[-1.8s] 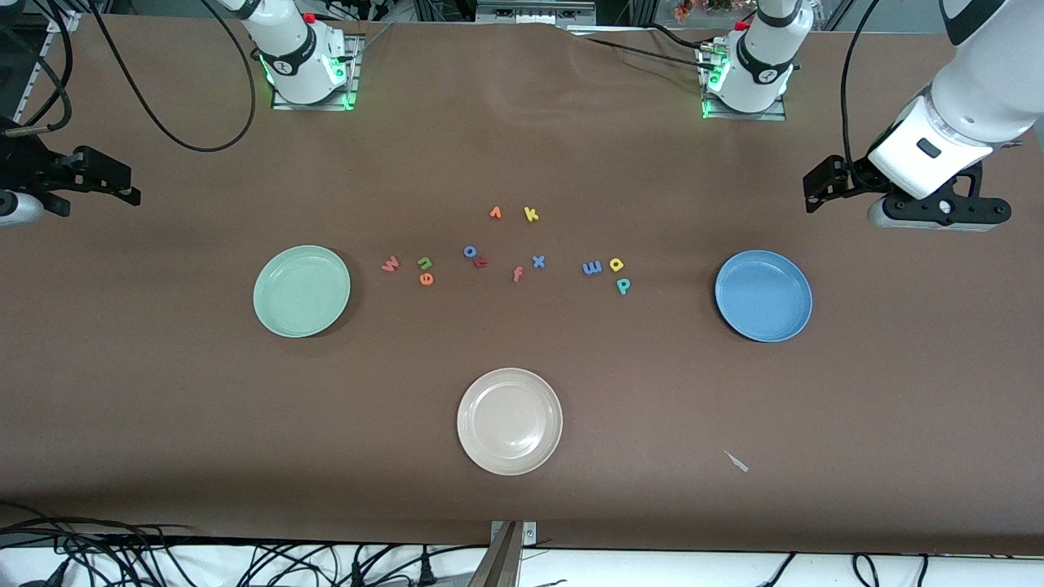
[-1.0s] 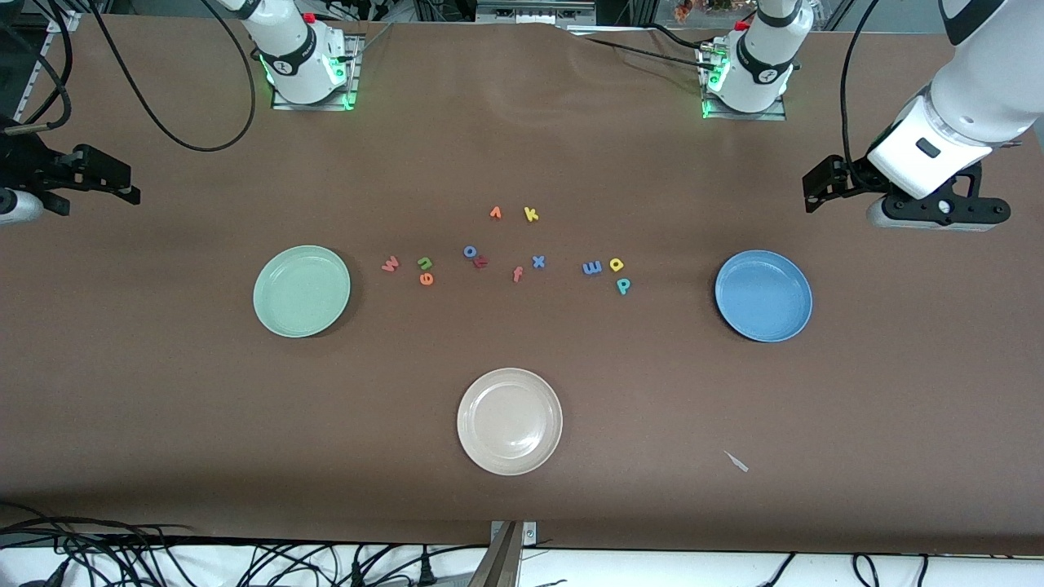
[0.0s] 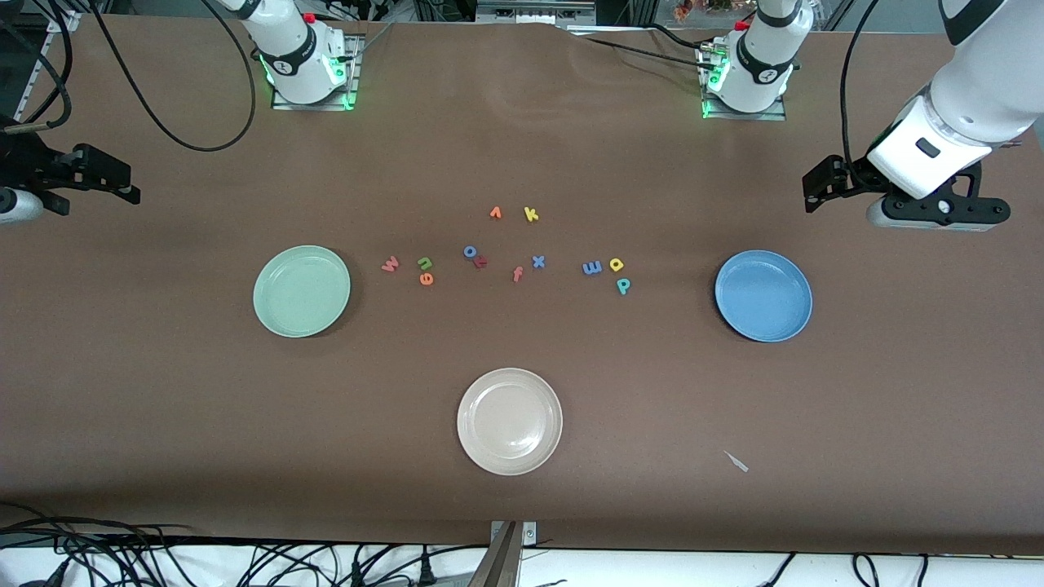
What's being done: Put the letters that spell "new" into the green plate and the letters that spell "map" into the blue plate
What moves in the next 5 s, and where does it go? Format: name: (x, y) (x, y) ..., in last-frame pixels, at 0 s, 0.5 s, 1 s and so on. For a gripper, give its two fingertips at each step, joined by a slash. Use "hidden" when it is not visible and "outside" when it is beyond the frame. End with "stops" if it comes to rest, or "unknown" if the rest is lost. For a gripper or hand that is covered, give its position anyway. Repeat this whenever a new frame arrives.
robot's left gripper: (810, 206)/(873, 209) (808, 205)/(872, 209) (808, 205)/(872, 209) (808, 205)/(872, 209) (807, 209)/(870, 212) (725, 245)/(779, 254) (655, 281)/(703, 282) (620, 287)/(662, 278) (604, 281)/(642, 270) (613, 284)/(636, 277) (618, 285)/(630, 281)
robot's right gripper: (70, 208)/(135, 198) (69, 207)/(134, 197) (68, 207)/(134, 197) (68, 206)/(133, 198) (69, 204)/(134, 199) (69, 203)/(133, 199) (68, 203)/(133, 199) (72, 203)/(136, 199) (72, 203)/(137, 199) (82, 205)/(146, 201) (106, 213)/(167, 208)

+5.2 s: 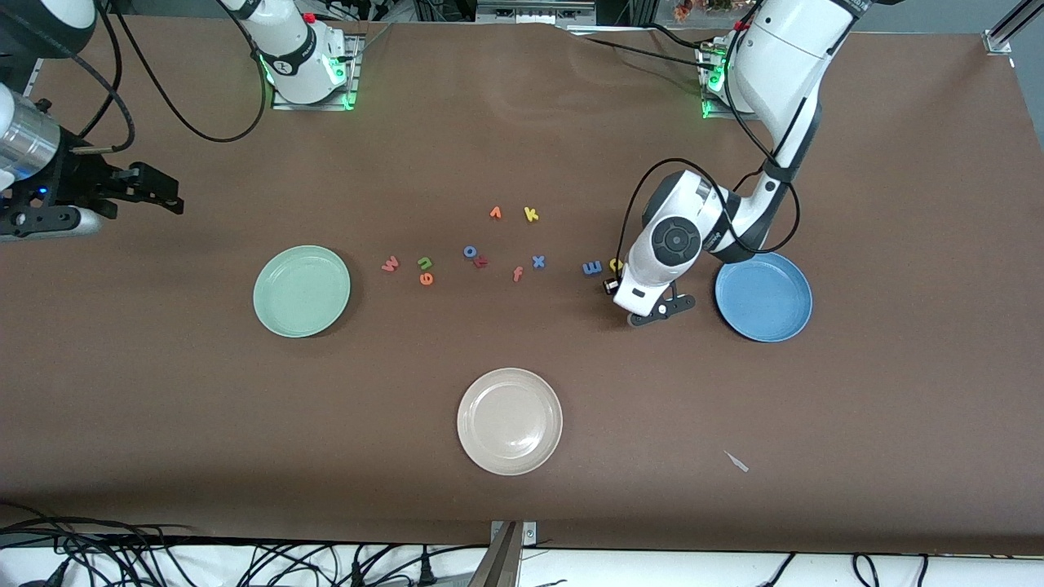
robot's left gripper: (621, 287)/(632, 283) (669, 293)/(681, 291) (759, 300)/(772, 299) (740, 298)/(771, 299) (671, 271)/(714, 273) (618, 250)/(661, 258) (583, 241)/(618, 264) (580, 250)/(607, 278) (585, 257)/(600, 275) (592, 266)/(600, 275) (688, 289)/(697, 298)
robot's right gripper: (117, 213)/(178, 208) (155, 230)/(214, 226) (241, 263)/(295, 262) (316, 276)/(362, 278) (354, 253)/(398, 256) (361, 261)/(403, 258) (364, 266)/(405, 253) (369, 268)/(406, 249) (376, 276)/(409, 255) (380, 277)/(407, 260) (385, 276)/(402, 266)

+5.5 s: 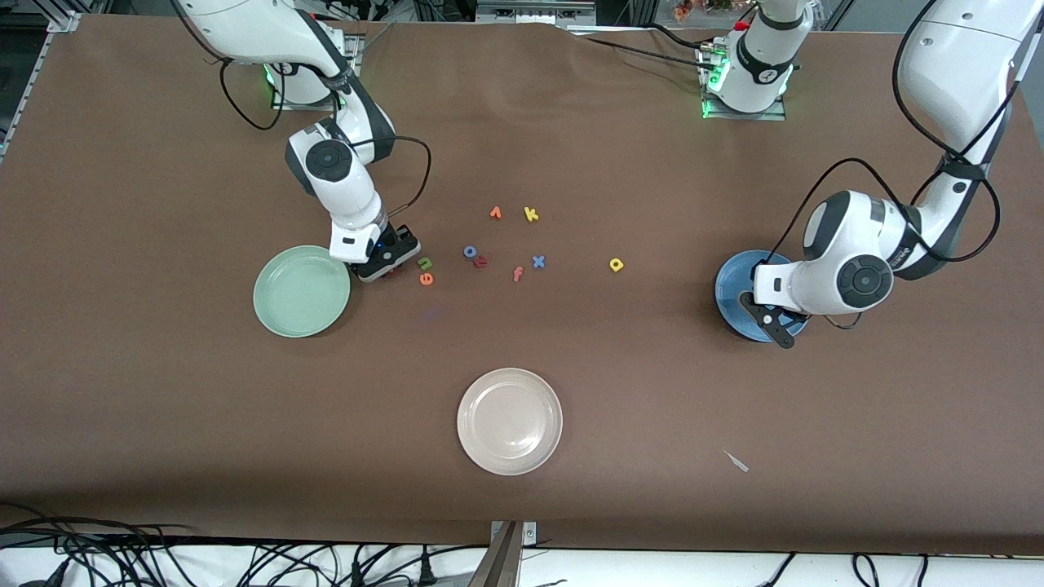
yellow letter a: (615, 264) (615, 264) (615, 264) hidden hidden hidden hidden hidden hidden hidden (786, 289)
robot's left gripper: (757, 286)/(769, 299) (711, 268)/(743, 297) (633, 252)/(672, 272) (613, 249)/(649, 269) (597, 251)/(630, 269) (606, 263)/(627, 274) (616, 271)/(626, 277) (661, 288)/(672, 295) (768, 299)/(778, 307) (784, 266)/(810, 286) (783, 239)/(831, 267)
robot's right gripper: (382, 277)/(399, 267) (361, 280)/(379, 270) (294, 295)/(313, 284) (298, 290)/(325, 277) (358, 274)/(389, 265) (403, 265)/(434, 261) (412, 266)/(442, 262) (413, 264)/(440, 261) (416, 263)/(436, 261) (420, 265)/(431, 263) (366, 272)/(379, 269)

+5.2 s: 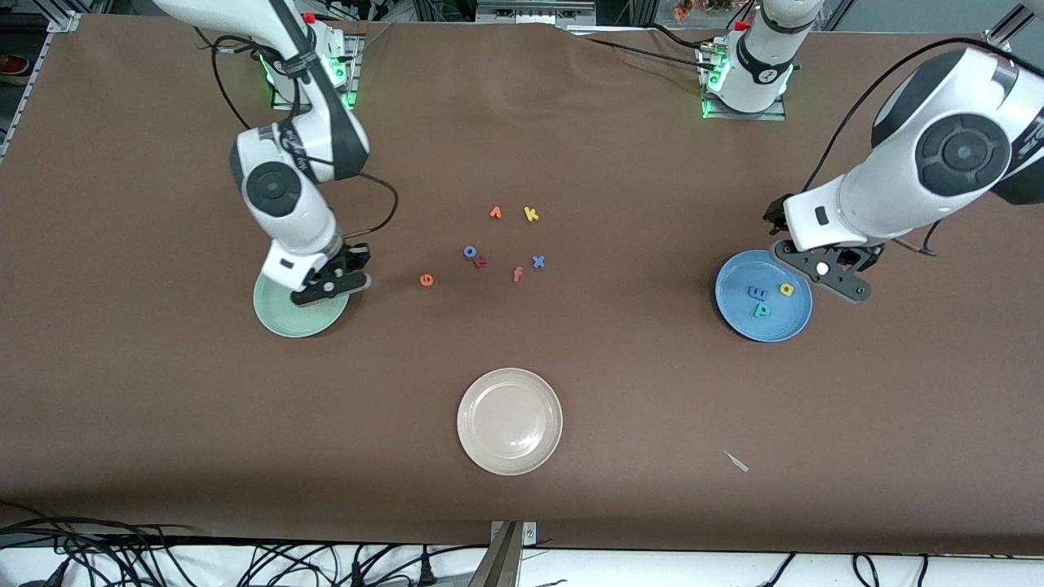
orange letter e: (426, 279) (426, 279) (426, 279) hidden hidden hidden hidden hidden hidden hidden (300, 271)
robot's left gripper: (777, 229)/(829, 257) (784, 224)/(839, 249) (814, 247)/(875, 258) (836, 241)/(899, 245) (825, 212)/(886, 216) (831, 210)/(892, 216) (830, 212)/(891, 218) (829, 210)/(891, 216) (838, 200)/(900, 206) stops
robot's right gripper: (336, 279)/(349, 276) (310, 277)/(323, 273) (304, 276)/(336, 268) (346, 277)/(379, 271) (408, 281)/(440, 278) (416, 280)/(446, 278) (422, 285)/(442, 282) (413, 286)/(426, 284) (322, 285)/(337, 280) (270, 272)/(290, 266) (244, 275)/(289, 263)

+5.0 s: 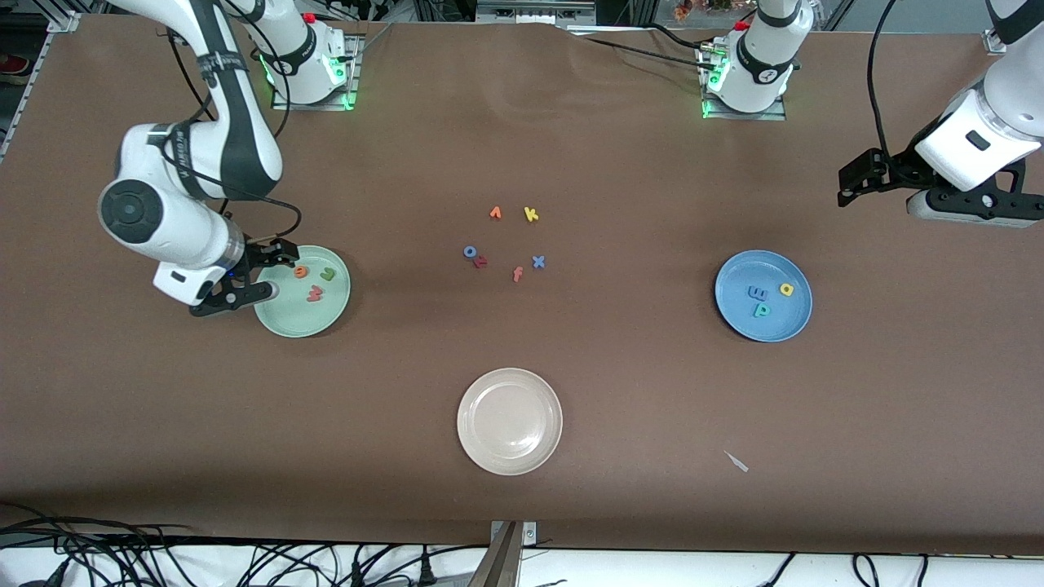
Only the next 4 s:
robot's right gripper: (243, 276)/(288, 263) (200, 291)/(255, 279) (146, 285)/(205, 276) (149, 250)/(207, 242) (120, 207)/(181, 198) (102, 203)/(167, 195) (112, 209)/(177, 200) stops

